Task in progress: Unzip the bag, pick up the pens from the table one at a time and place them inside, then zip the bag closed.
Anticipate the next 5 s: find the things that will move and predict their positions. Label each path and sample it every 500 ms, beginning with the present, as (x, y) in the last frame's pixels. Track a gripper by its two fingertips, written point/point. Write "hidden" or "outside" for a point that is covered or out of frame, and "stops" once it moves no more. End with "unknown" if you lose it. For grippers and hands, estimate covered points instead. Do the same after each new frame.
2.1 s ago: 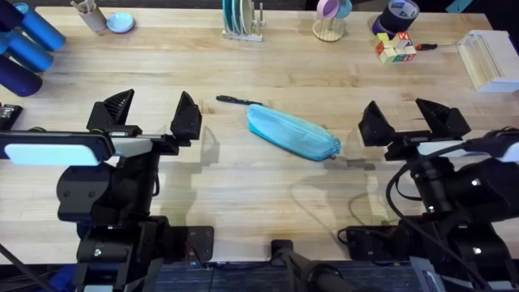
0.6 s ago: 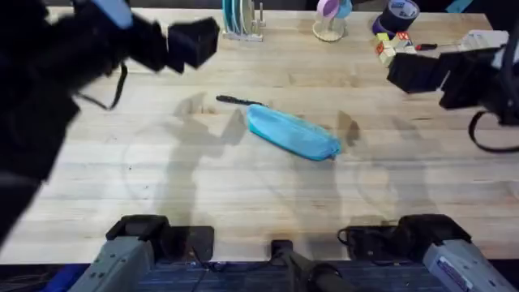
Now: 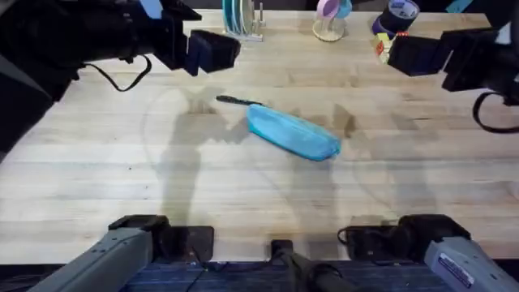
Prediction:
robot's left gripper: (202, 17)/(238, 41) (238, 47)/(254, 89) (239, 48)/(251, 92) (245, 77)/(250, 115) (258, 93)/(259, 127) (261, 108)/(261, 112) (262, 107)/(262, 108) stops
robot's right gripper: (397, 41)/(450, 37) (397, 41)/(450, 37) (396, 44)/(448, 41) (396, 44)/(448, 41) (396, 44)/(448, 41) (396, 44)/(448, 41) (364, 94)/(401, 91) (352, 132)/(384, 126) (354, 143)/(387, 136) (353, 139)/(386, 133) (342, 142)/(373, 138)

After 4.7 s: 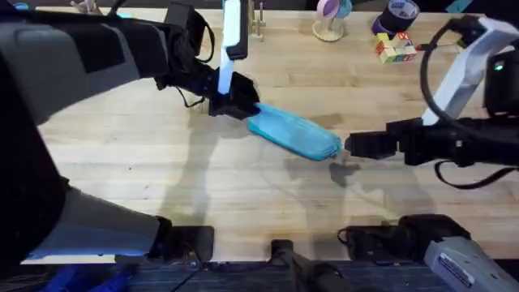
light blue zipper pencil bag: (294, 131) (294, 131) (294, 131) (294, 131) (294, 131) (293, 130) (290, 125) (286, 119) (285, 119) (284, 119) (281, 112)
robot's right gripper: (347, 140)/(379, 135) (333, 148)/(362, 143) (322, 148)/(349, 141) (331, 145)/(334, 144) (341, 148)/(341, 148) (341, 131)/(341, 131) (312, 109)/(312, 109) (287, 94)/(287, 94) (290, 95)/(290, 95) (276, 92)/(277, 92) (264, 87)/(264, 87)

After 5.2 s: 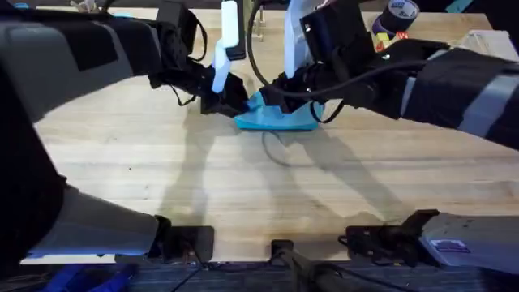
robot's left gripper: (252, 106)/(252, 106) (251, 106)/(251, 107) (252, 106)/(252, 106) (256, 105)/(256, 106) (256, 105)/(256, 105) (262, 89)/(263, 123) (246, 69)/(251, 110) (208, 64)/(222, 108) stops
robot's right gripper: (265, 91)/(265, 91) (252, 92)/(252, 92) (239, 97)/(239, 97) (234, 86)/(234, 86) (245, 98)/(279, 61) (265, 101)/(298, 69) (286, 109)/(319, 81) (281, 113)/(308, 83) (300, 89)/(300, 89) (293, 102)/(293, 102) (285, 106)/(285, 106)

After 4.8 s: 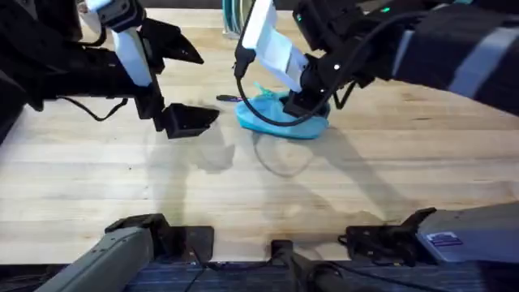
robot's left gripper: (204, 63)/(219, 109) (204, 63)/(219, 109) (204, 63)/(219, 108) (201, 64)/(217, 109) (193, 54)/(209, 97) (212, 58)/(222, 96) (215, 71)/(224, 105) (232, 75)/(236, 109) (232, 81)/(236, 113) (232, 90)/(238, 120) (232, 94)/(239, 121)
robot's right gripper: (287, 103)/(287, 103) (281, 120)/(289, 91) (280, 123)/(289, 89) (283, 116)/(298, 75) (284, 93)/(311, 51) (284, 88)/(314, 49) (285, 97)/(313, 59) (285, 97)/(313, 60) (285, 97)/(313, 60) (282, 91)/(312, 54) (282, 88)/(311, 50)

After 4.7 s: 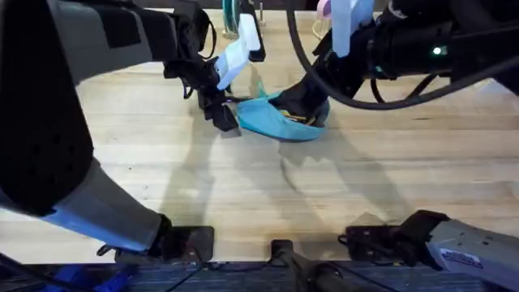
black pen: (242, 100) (241, 100) (240, 100) (238, 100) (241, 71) (277, 69) (307, 87) (307, 105) (301, 119) stops
robot's left gripper: (233, 93)/(239, 122) (234, 94)/(239, 117) (237, 103)/(237, 103) (232, 101)/(232, 101) (231, 66)/(231, 66) (264, 64)/(264, 64) (301, 82)/(301, 83) (308, 103)/(308, 103) (295, 117)/(295, 117) (283, 104)/(284, 124) (281, 95)/(278, 124)
robot's right gripper: (281, 89)/(311, 51) (282, 88)/(311, 50) (281, 86)/(310, 48) (283, 81)/(314, 42) (323, 87)/(365, 44) (364, 143)/(406, 101) (369, 142)/(412, 100) (369, 142)/(412, 100) (369, 142)/(412, 100) (373, 133)/(421, 91) (368, 133)/(413, 93)

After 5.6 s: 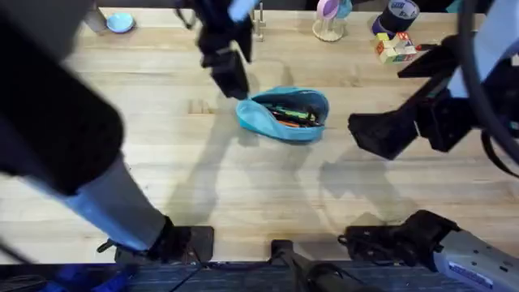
robot's left gripper: (253, 62)/(252, 96) (210, 39)/(213, 85) (175, 56)/(187, 103) (182, 67)/(191, 108) (200, 79)/(203, 111) stops
robot's right gripper: (351, 111)/(397, 71) (332, 96)/(375, 57) (322, 78)/(367, 40) (299, 79)/(338, 44) (275, 66)/(314, 30) (272, 63)/(313, 36) (248, 81)/(284, 60) (234, 84)/(268, 67) (226, 74)/(260, 58) (227, 92)/(258, 80) (225, 96)/(252, 86)

